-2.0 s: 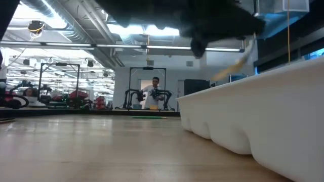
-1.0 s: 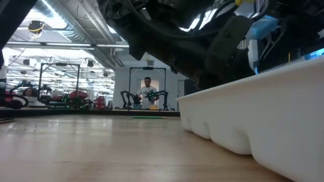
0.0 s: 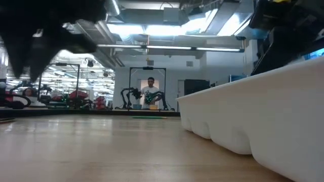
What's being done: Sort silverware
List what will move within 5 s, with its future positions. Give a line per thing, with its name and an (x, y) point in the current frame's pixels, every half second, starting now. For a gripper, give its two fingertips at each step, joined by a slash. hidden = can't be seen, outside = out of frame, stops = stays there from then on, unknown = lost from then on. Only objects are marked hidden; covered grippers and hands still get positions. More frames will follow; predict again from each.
gold spoon: (2, 121) (2, 121) (2, 121) (2, 121) (2, 121) hidden hidden hidden (301, 41) hidden hidden
robot's left gripper: (35, 81)/(23, 78) outside outside outside outside outside outside (173, 17)/(173, 16) (289, 13)/(289, 12) (304, 69)/(306, 68) (305, 87)/(308, 85)
robot's right gripper: (257, 72)/(254, 76) (252, 90)/(249, 92) (251, 88)/(247, 91) (251, 88)/(247, 91) (251, 88)/(248, 91) (251, 88)/(248, 91) (251, 87)/(247, 90) (261, 62)/(253, 67) (272, 58)/(265, 60) (275, 58)/(267, 60) (275, 58)/(268, 60)

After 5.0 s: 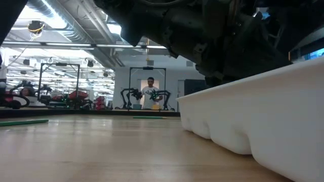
robot's left gripper: (305, 87)/(308, 85) (304, 89)/(316, 82) (280, 25)/(290, 9) (182, 23)/(181, 14) (171, 65)/(170, 63) (137, 68)/(136, 66) (135, 61)/(132, 56) (137, 55)/(133, 50) (131, 86)/(127, 84) (132, 85)/(128, 82) (142, 72)/(136, 68)
robot's right gripper: (275, 58)/(268, 60) (275, 58)/(268, 60) (274, 58)/(267, 60) (244, 58)/(243, 59) (244, 59)/(243, 61) (234, 65)/(237, 67) (247, 90)/(251, 91) (255, 108)/(259, 109) (253, 111)/(257, 111) (259, 126)/(264, 125) (256, 126)/(257, 126)

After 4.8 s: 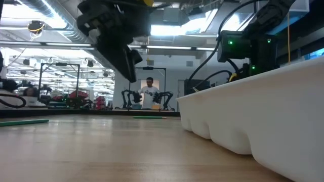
green-handled gold fork: hidden hidden hidden hidden hidden hidden (208, 58) (243, 21) (238, 20) (219, 37) (211, 42)
robot's left gripper: (132, 82)/(127, 78) (144, 61)/(135, 56) (134, 54)/(120, 48) (126, 50)/(110, 44) (117, 58)/(101, 53) (137, 78)/(125, 73) (140, 81)/(130, 77) (152, 68)/(143, 63) (173, 24)/(167, 13) (194, 32)/(194, 19) (210, 43)/(213, 31)
robot's right gripper: (259, 126)/(262, 126) (255, 126)/(257, 126) (247, 124)/(248, 124) (209, 108)/(209, 109) (206, 107)/(207, 108) (199, 101)/(199, 101) (199, 60)/(199, 61) (240, 30)/(240, 31) (237, 24)/(237, 24) (215, 37)/(215, 37) (212, 36)/(212, 36)

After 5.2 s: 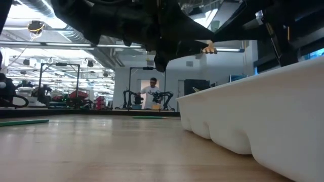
green-handled gold fork: (211, 40) (210, 38) (209, 35) (209, 34) (224, 35) (254, 48) (267, 74) hidden hidden hidden hidden
robot's left gripper: (210, 47)/(213, 36) (211, 46)/(213, 35) (212, 41)/(212, 41) (212, 41)/(212, 41) (215, 39)/(215, 39) (269, 66)/(269, 66) (265, 92)/(265, 92) (266, 94)/(266, 94) (261, 90)/(264, 88) (190, 78)/(188, 76) (190, 96)/(189, 96)
robot's right gripper: (211, 35)/(211, 35) (208, 27)/(208, 27) (208, 27)/(208, 27) (206, 27)/(209, 32) outside outside outside outside outside outside outside/(263, 1)

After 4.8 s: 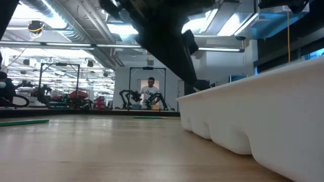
green-handled gold utensil: (13, 123) (13, 123) (13, 123) (13, 123) (13, 123) (13, 123) (13, 123) (14, 123) (19, 124) (35, 129) (36, 129)
robot's left gripper: (192, 81)/(190, 80) (210, 94)/(209, 94) (248, 101)/(248, 101) (215, 55)/(215, 55) (91, 53)/(91, 53) outside outside outside outside (10, 136)/(11, 136) (17, 135)/(21, 135)

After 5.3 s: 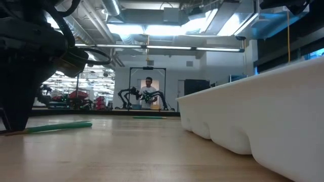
green-handled gold utensil: (36, 129) (40, 131) (40, 131) (41, 132) (31, 128) (29, 128) (30, 128) (31, 128) hidden hidden hidden
robot's left gripper: (18, 135)/(22, 134) (25, 130)/(31, 129) (40, 127)/(50, 124) (34, 138)/(45, 136) (9, 131)/(11, 131) (11, 133)/(12, 134) (6, 136)/(7, 137) (12, 136)/(12, 137) (79, 104)/(80, 103) (174, 56)/(175, 54) (219, 35)/(220, 33)
robot's right gripper: outside/(264, 0) outside/(265, 0) outside/(265, 0) outside/(266, 2) outside/(266, 2) outside/(266, 2) outside/(274, 3) (278, 42)/(276, 46) (281, 73)/(280, 76) (285, 75)/(282, 78) (284, 73)/(282, 76)

